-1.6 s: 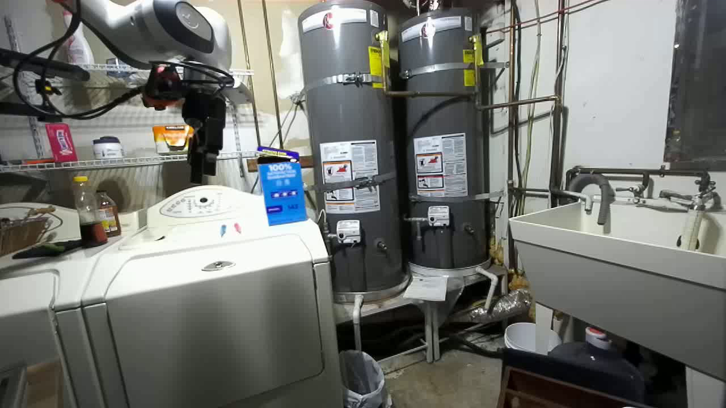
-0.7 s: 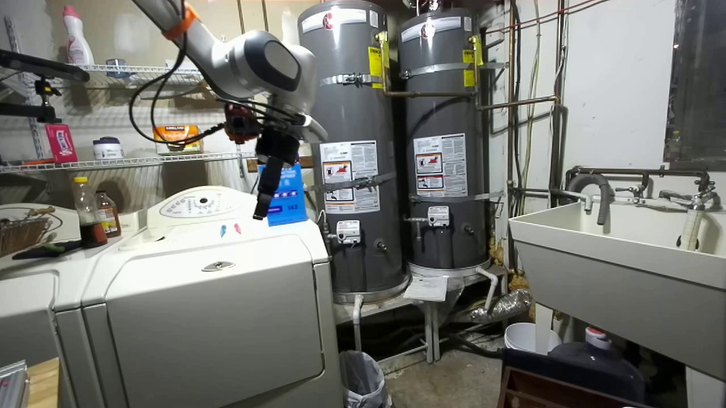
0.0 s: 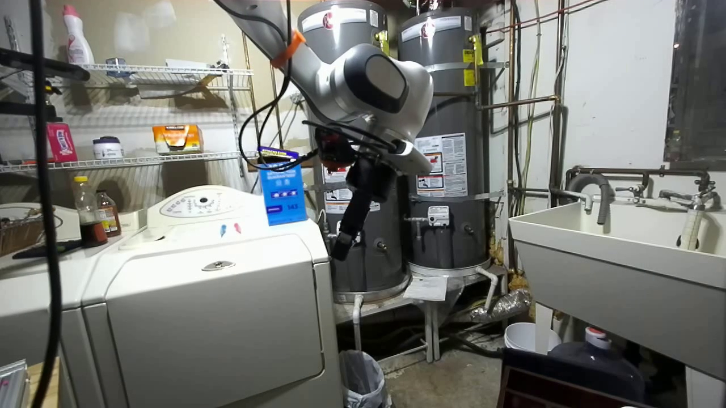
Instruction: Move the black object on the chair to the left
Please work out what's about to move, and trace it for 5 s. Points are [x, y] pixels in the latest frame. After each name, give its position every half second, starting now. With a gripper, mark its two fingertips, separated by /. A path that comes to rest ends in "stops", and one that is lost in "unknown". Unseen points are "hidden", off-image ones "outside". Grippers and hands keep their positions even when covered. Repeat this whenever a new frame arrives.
gripper: [338, 260]/[340, 260] [342, 259]/[344, 258] [419, 261]/[414, 249] [487, 301]/[456, 281] [504, 316]/[464, 292] [509, 314]/[468, 291] [569, 306]/[505, 283] [610, 319]/[534, 294] [626, 326]/[548, 304] [637, 373]/[555, 348] [642, 374]/[560, 351]

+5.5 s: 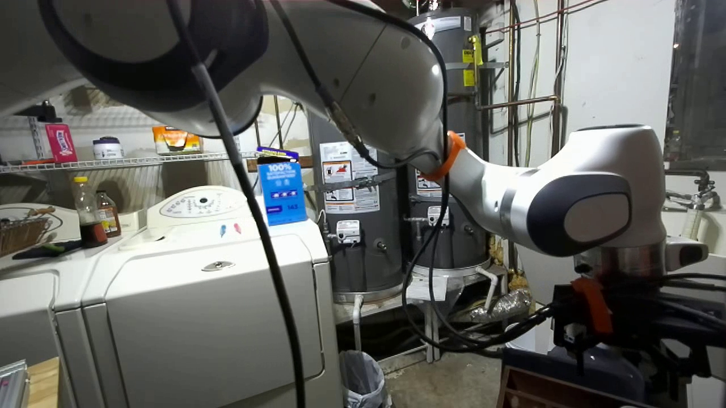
black cylindrical bottle with silver top: hidden hidden hidden hidden [644, 401] [638, 373] [579, 342] [555, 354] [531, 367] [523, 372] [515, 371]
gripper: [671, 396]/[586, 375] outside/[590, 397] outside/[597, 407] outside outside [673, 370]/[633, 358] [592, 336]/[563, 328] [554, 351]/[528, 343] [548, 360]/[522, 351] [540, 363]/[515, 356] [531, 358]/[507, 352]

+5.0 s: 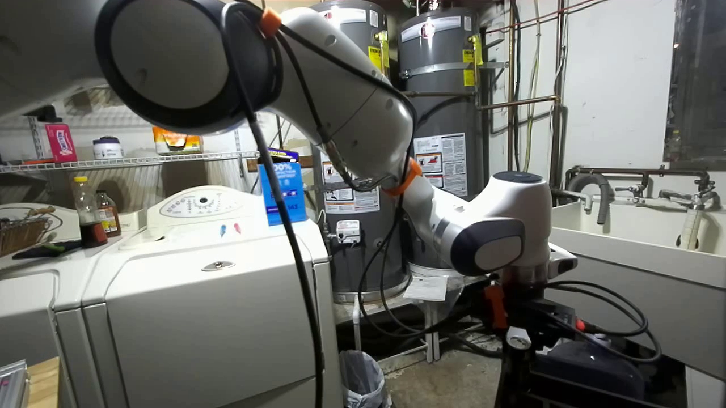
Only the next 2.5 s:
gripper: [531, 358]/[507, 352] [519, 346]/[495, 341] [522, 347]/[498, 343] [529, 355]/[505, 349] [527, 361]/[497, 353] [549, 366]/[495, 350]

